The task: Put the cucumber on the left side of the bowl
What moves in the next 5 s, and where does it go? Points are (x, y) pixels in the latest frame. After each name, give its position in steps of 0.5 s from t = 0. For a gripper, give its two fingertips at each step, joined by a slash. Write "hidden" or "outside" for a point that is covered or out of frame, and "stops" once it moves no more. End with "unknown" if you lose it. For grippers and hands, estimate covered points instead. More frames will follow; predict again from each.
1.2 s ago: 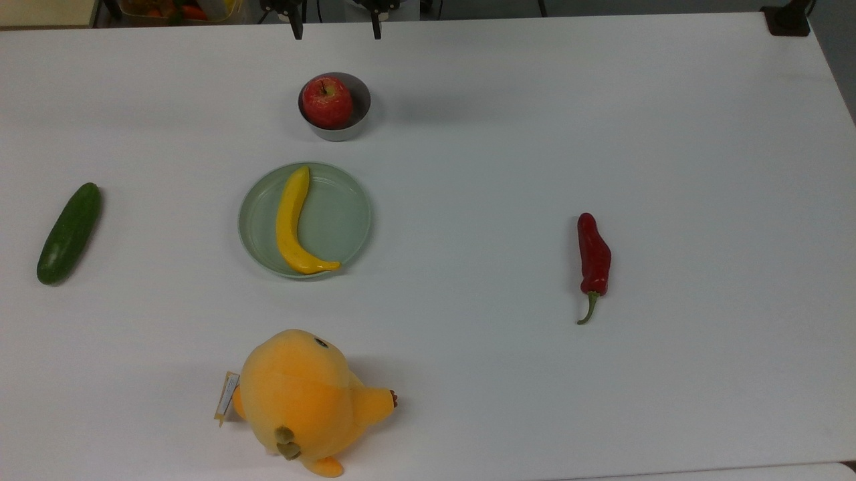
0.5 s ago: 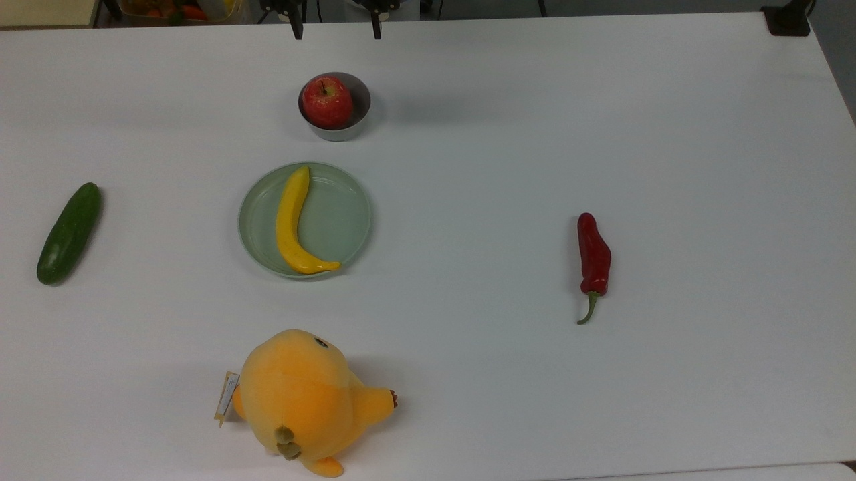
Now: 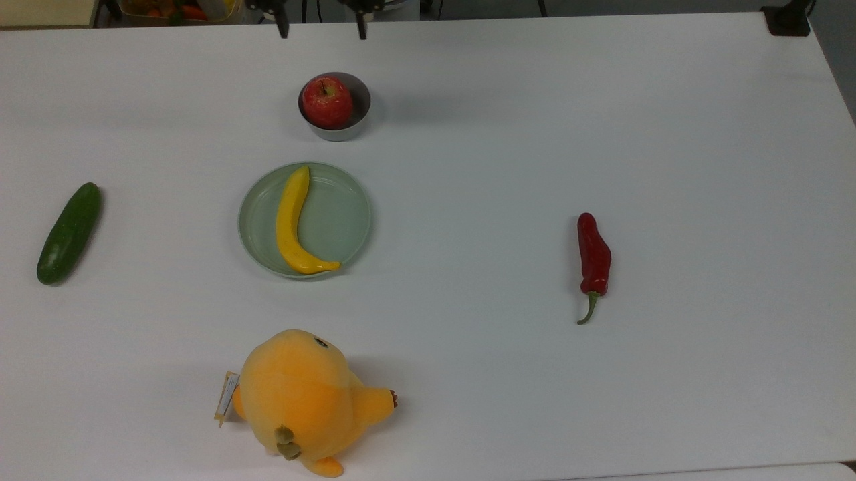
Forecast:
green cucumber: (70, 234) (70, 234) (70, 234) (70, 234) (70, 234) (70, 234) (70, 234) (68, 234) (63, 217) (80, 181) (231, 130)
gripper: (289, 32)/(360, 33) (223, 31)/(292, 36) (144, 49)/(213, 60) (89, 102)/(154, 120) (46, 163)/(104, 187) (47, 195)/(103, 219) (47, 207)/(102, 229) (66, 223)/(94, 234) (41, 211)/(69, 223) (73, 161)/(105, 172) (200, 100)/(233, 105)

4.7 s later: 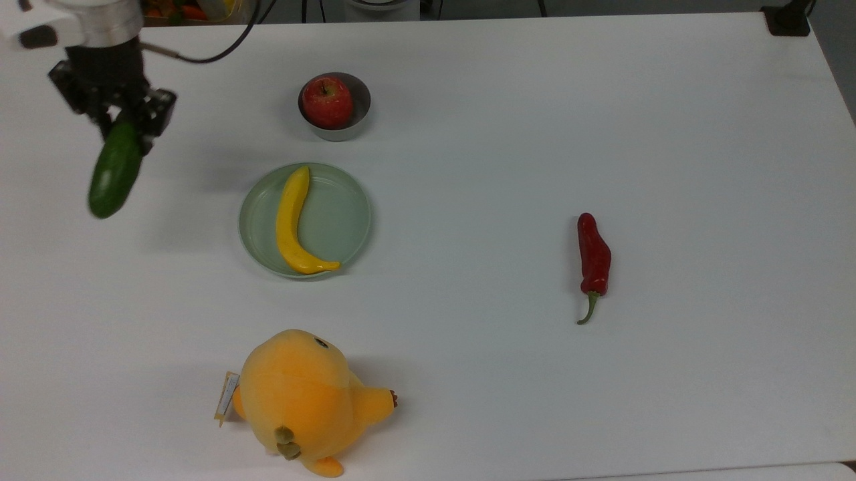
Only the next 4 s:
green cucumber: (119, 162) (290, 113) (407, 106) (408, 110) (393, 114) stops
gripper: (111, 140)/(143, 149) (266, 89)/(299, 91) (395, 86)/(424, 86) (397, 92)/(424, 96) (377, 99)/(402, 104) (369, 95)/(409, 104) (365, 91)/(419, 105) (354, 34)/(421, 53) (320, 21)/(390, 33)

